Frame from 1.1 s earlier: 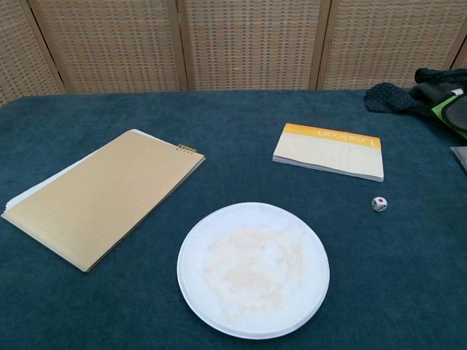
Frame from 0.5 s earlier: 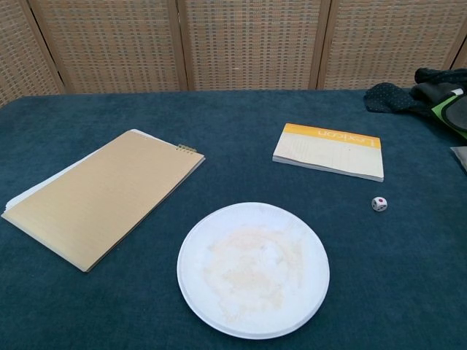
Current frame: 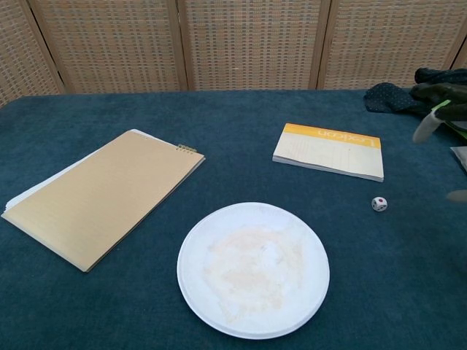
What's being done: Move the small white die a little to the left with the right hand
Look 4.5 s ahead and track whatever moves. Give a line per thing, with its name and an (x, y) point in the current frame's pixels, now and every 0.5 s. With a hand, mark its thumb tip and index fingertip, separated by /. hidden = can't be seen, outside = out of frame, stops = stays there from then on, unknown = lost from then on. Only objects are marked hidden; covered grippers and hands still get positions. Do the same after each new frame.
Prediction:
small white die: (379, 204) (379, 204) (380, 203) (381, 202) (382, 203) (383, 204) (367, 168) (332, 126) (313, 183) (309, 185)
right robot hand: (449, 196)/(417, 140) (375, 211)/(362, 179) (371, 205)/(365, 185) (379, 206)/(374, 189) (382, 209)/(378, 192) (383, 211)/(382, 196) (366, 175)/(366, 161) (333, 133)/(330, 119) (347, 151)/(324, 108) (414, 179)/(379, 107)

